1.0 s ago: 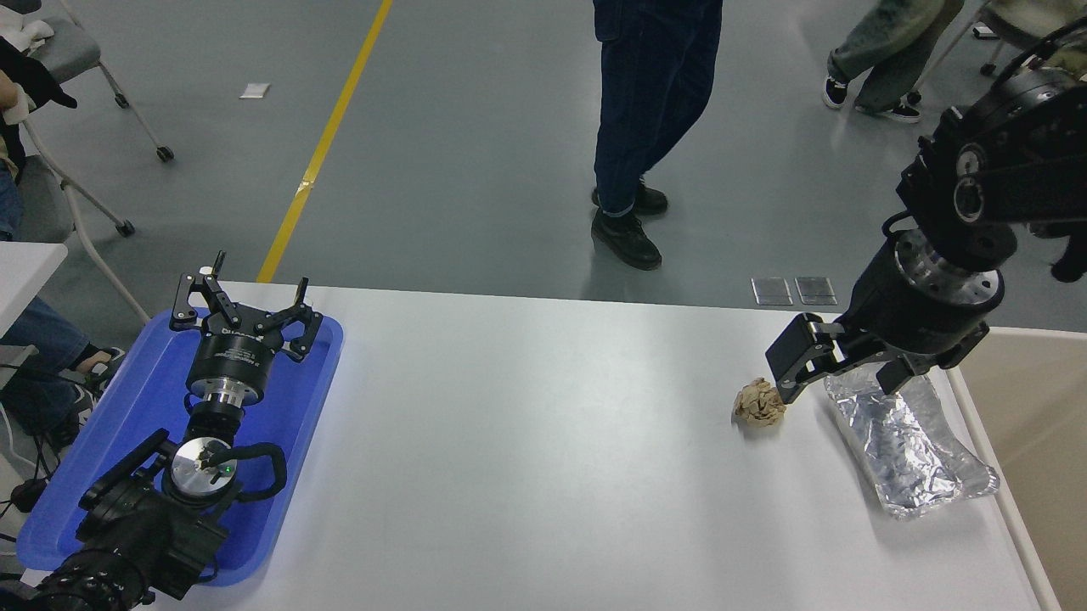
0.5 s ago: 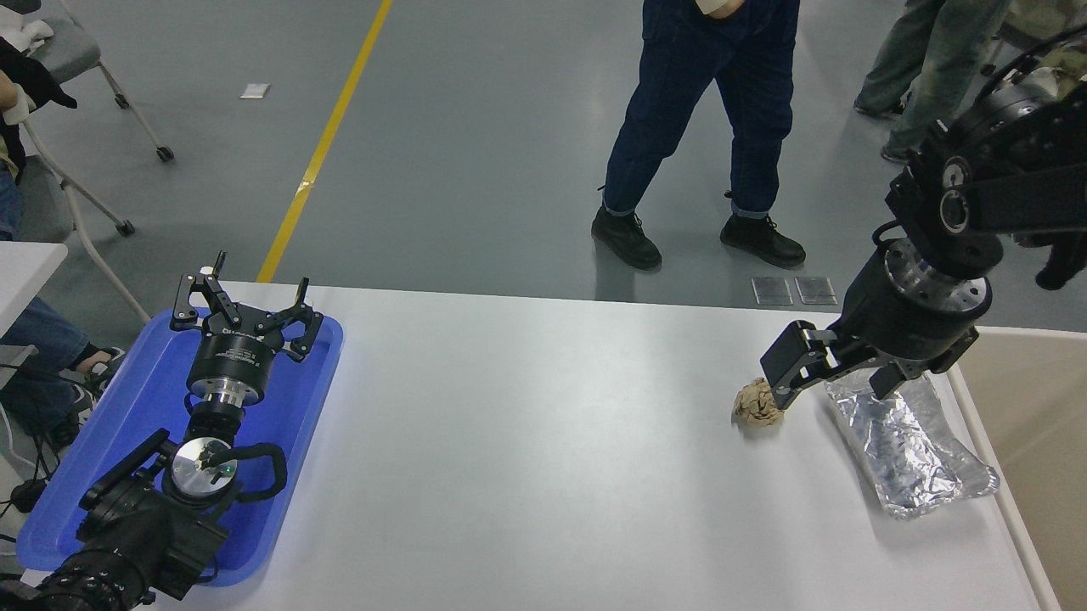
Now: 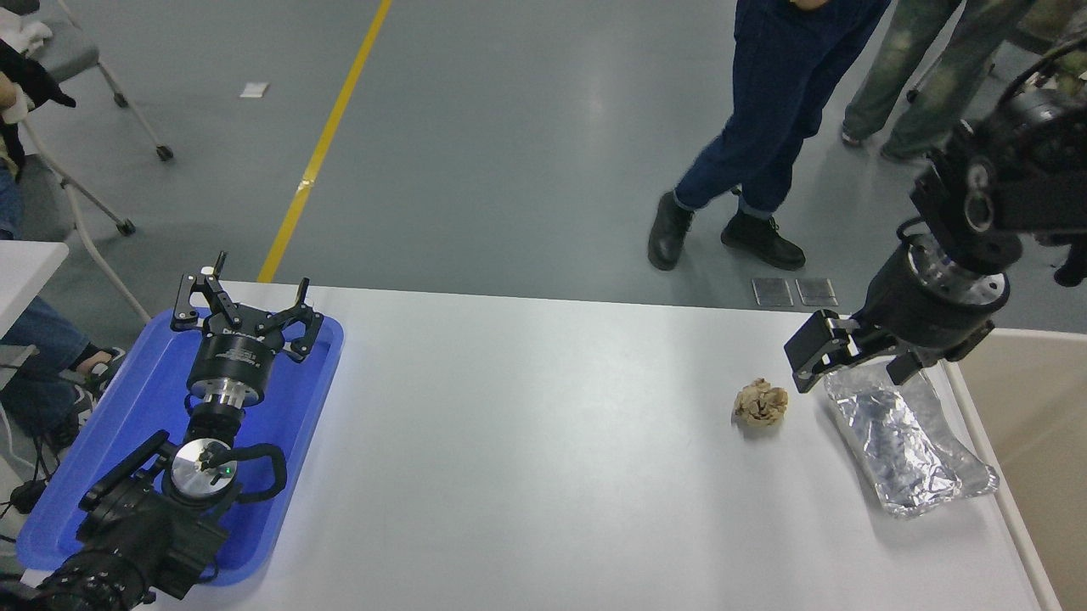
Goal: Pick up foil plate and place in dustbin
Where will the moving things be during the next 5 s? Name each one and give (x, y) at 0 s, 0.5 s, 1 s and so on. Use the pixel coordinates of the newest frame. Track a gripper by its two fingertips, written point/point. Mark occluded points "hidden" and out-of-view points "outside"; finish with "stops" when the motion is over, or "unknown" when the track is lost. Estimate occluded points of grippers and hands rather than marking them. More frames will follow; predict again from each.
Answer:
foil plate: (907, 438) (907, 438) (907, 438) (907, 438) (902, 437) (890, 435) (887, 430) (949, 373) (977, 298) (1000, 220) (1082, 217)
robot's right gripper: (805, 382)/(893, 376) (904, 366)/(985, 357) (962, 396)/(1039, 379) (925, 409)/(996, 397) (916, 430)/(961, 424) (932, 434)/(932, 434) (927, 426)/(927, 426) (993, 374)/(993, 374) (1034, 279)/(1034, 279) (1067, 213)/(1067, 213) outside

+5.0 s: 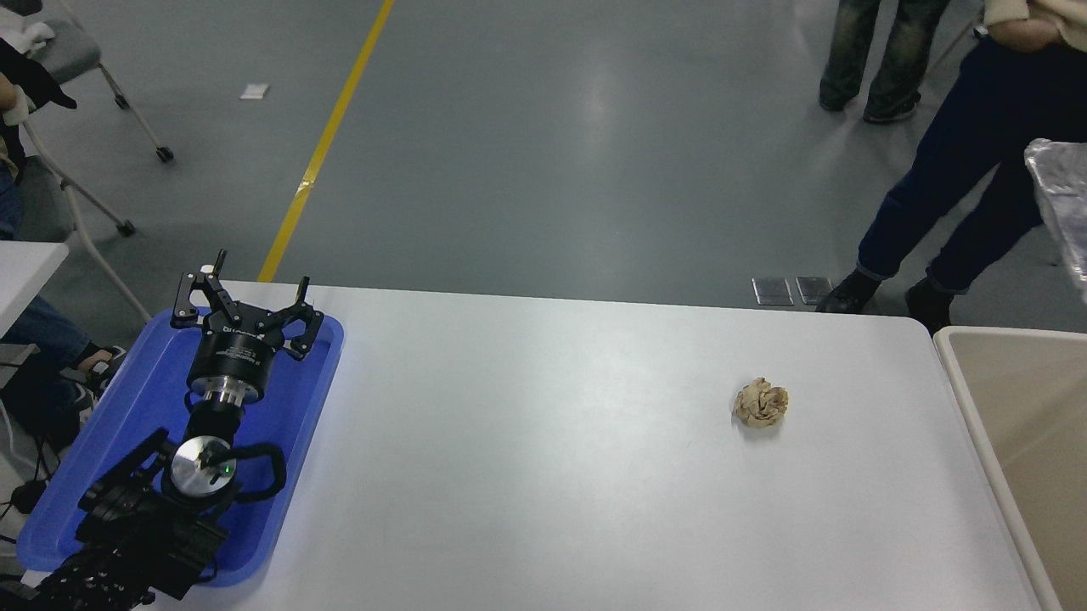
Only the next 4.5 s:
foil plate: (1084, 217) hidden hidden (1084, 470) hidden hidden hidden hidden hidden hidden
robot's right gripper: outside outside outside outside outside outside (967, 298)/(1043, 323) (830, 300)/(904, 302) (752, 341)/(830, 329) (730, 350)/(812, 336)

